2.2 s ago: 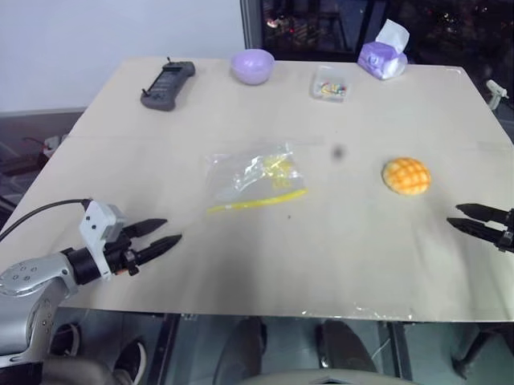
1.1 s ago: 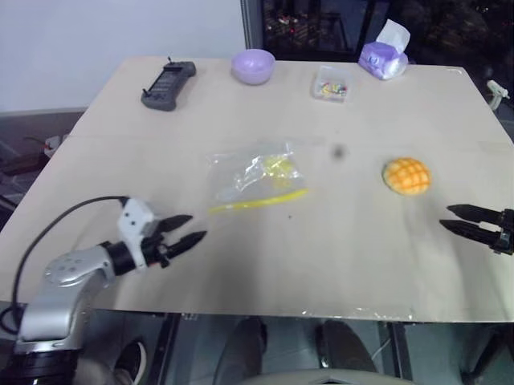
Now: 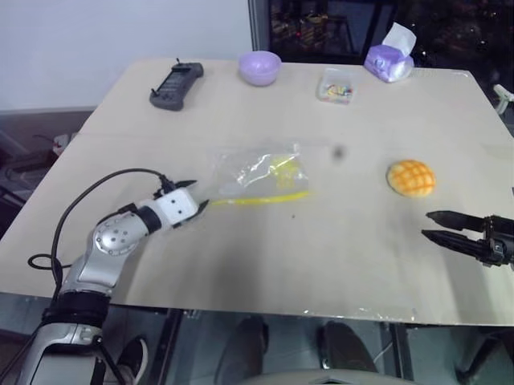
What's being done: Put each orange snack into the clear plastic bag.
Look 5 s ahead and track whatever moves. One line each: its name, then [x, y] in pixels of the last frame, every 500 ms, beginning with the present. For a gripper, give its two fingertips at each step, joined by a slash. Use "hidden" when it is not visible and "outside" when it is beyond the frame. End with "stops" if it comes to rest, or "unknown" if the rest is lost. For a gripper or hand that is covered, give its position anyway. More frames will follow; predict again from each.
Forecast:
clear plastic bag with yellow zipper: [259, 176] [274, 176] [291, 176] [297, 176] [299, 176] [308, 177] [322, 177] [327, 176] [332, 176] [333, 174] [328, 167]
left gripper: [198, 180]/[210, 200] [220, 185]/[228, 206] [249, 193]/[254, 214] [257, 180]/[258, 200] [252, 168]/[252, 186] [262, 163]/[259, 179] [282, 166]/[277, 177] [287, 171]/[286, 176] [298, 172]/[299, 176] [298, 175]/[299, 178] [295, 171]/[298, 179]
right gripper: [426, 214]/[421, 232] [431, 216]/[425, 233] [434, 216]/[428, 233] [436, 213]/[429, 229] [439, 213]/[432, 229] [440, 214]/[433, 230] [439, 214]/[432, 230] [421, 204]/[413, 221] [369, 194]/[361, 211] [359, 185]/[359, 197] [352, 172]/[354, 179]

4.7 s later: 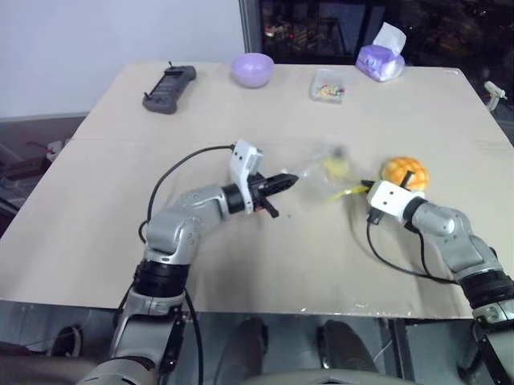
clear plastic bag with yellow zipper: [333, 173] [325, 162] [317, 151] [310, 142] [310, 143] [310, 144] stops
left gripper: [297, 176]/[298, 179] [294, 168]/[297, 179] [291, 161]/[297, 179] [290, 155]/[297, 174] [290, 158]/[295, 169] [291, 160]/[292, 163] [283, 160]/[288, 169] [275, 160]/[284, 176] [280, 161]/[286, 172] [284, 162]/[288, 168] [287, 163]/[289, 165]
right gripper: [361, 181]/[364, 190] [347, 165]/[348, 172] [333, 149]/[332, 154] [322, 142]/[321, 145] [321, 144]/[319, 147] [319, 146]/[317, 149] [317, 147]/[315, 150] [315, 148]/[313, 152] [315, 149]/[313, 152] [315, 150]/[313, 153] [323, 149]/[319, 154]

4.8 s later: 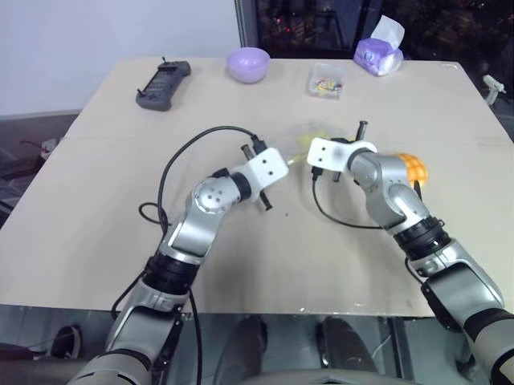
round orange bun: [403, 172] [403, 172] [403, 172] [403, 172] [403, 172] [403, 172] [403, 172] [403, 172] [403, 173] [403, 174] [373, 171]
left gripper: [287, 163]/[288, 165] [288, 163]/[289, 165] [289, 163]/[290, 166] [290, 165]/[292, 168] [297, 169]/[298, 173] [303, 173]/[304, 177] [297, 171]/[298, 174] [286, 161]/[288, 164] [281, 157]/[283, 160] [281, 158]/[283, 161] [288, 162]/[289, 165]
right gripper: [315, 150]/[313, 153] [336, 146]/[329, 156] [332, 149]/[323, 159] [309, 155]/[303, 161] [311, 161]/[307, 167] [314, 160]/[307, 178] [323, 143]/[312, 175] [371, 135]/[349, 159] [415, 155]/[386, 164] [408, 169]/[400, 173] [375, 166]/[372, 170]

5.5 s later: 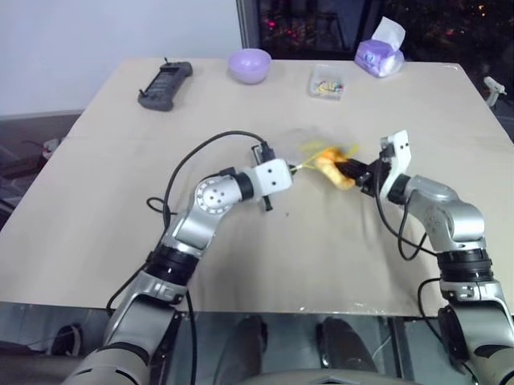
clear plastic bag with yellow zipper: [313, 150] [313, 157] [313, 163] [314, 165] [313, 166] [311, 165] [310, 164] [310, 164] [310, 162] [314, 148] [319, 134]
round orange bun: [336, 168] [323, 167] [312, 168] [312, 172] [311, 171] [310, 170] [310, 168] [308, 167] [307, 165] [310, 154] [312, 144]
left gripper: [296, 167]/[297, 170] [305, 173]/[306, 176] [311, 176]/[312, 180] [310, 176]/[311, 180] [308, 176]/[309, 180] [306, 176]/[307, 180] [306, 176]/[307, 180] [306, 176]/[307, 180] [305, 171]/[306, 174] [299, 141]/[301, 145] [294, 112]/[296, 116]
right gripper: [337, 161]/[335, 164] [328, 158]/[323, 165] [334, 155]/[324, 167] [355, 155]/[342, 172] [356, 153]/[345, 174] [350, 151]/[343, 165] [345, 149]/[343, 158] [347, 142]/[343, 164] [346, 133]/[340, 167] [355, 121]/[351, 144] [365, 108]/[362, 121]

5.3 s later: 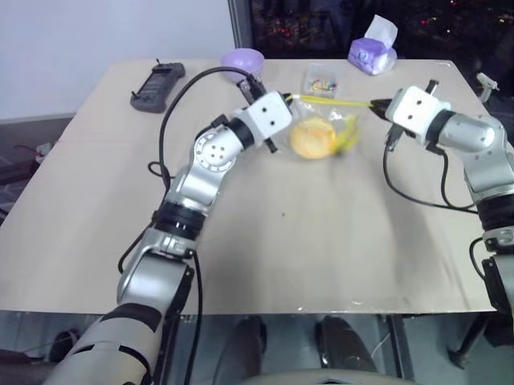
clear plastic bag with yellow zipper: [321, 126] [318, 136] [331, 149] [331, 151] [331, 151] [331, 152] [331, 153] [331, 154] [331, 155] [329, 153] [318, 149]
round orange bun: [313, 138] [305, 140] [319, 149] [320, 152] [320, 152] [320, 153] [320, 154] [320, 156] [320, 156] [319, 155] [313, 152]
left gripper: [291, 95]/[293, 99] [287, 119]/[289, 123] [307, 136]/[308, 140] [311, 139]/[312, 143] [310, 140]/[311, 143] [309, 141]/[310, 145] [309, 142]/[309, 146] [308, 143]/[308, 147] [308, 143]/[308, 147] [305, 141]/[306, 145] [290, 135]/[292, 138]
right gripper: [370, 101]/[369, 107] [379, 124]/[369, 152] [328, 124]/[321, 152] [312, 129]/[307, 157] [315, 132]/[311, 155] [316, 135]/[313, 152] [312, 136]/[311, 154] [310, 137]/[308, 152] [309, 142]/[309, 148] [315, 140]/[315, 146] [341, 133]/[340, 140]

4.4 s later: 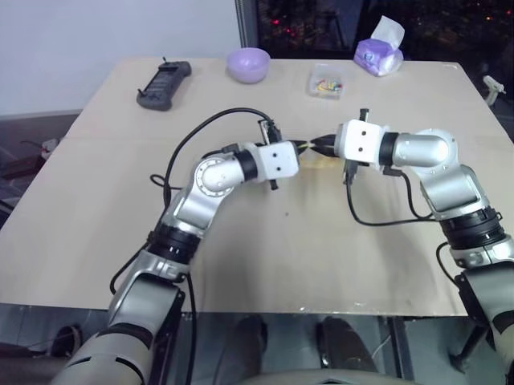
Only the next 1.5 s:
clear plastic bag with yellow zipper: [331, 154] [320, 149] [314, 138] [316, 97]
round orange bun: [320, 156] [314, 153] [310, 143] [308, 103]
left gripper: [308, 142]/[308, 146] [293, 136]/[294, 139] [284, 122]/[286, 125] [282, 69]/[284, 72]
right gripper: [310, 141]/[310, 148] [336, 135]/[335, 141] [356, 122]/[354, 129] [369, 84]/[366, 91]

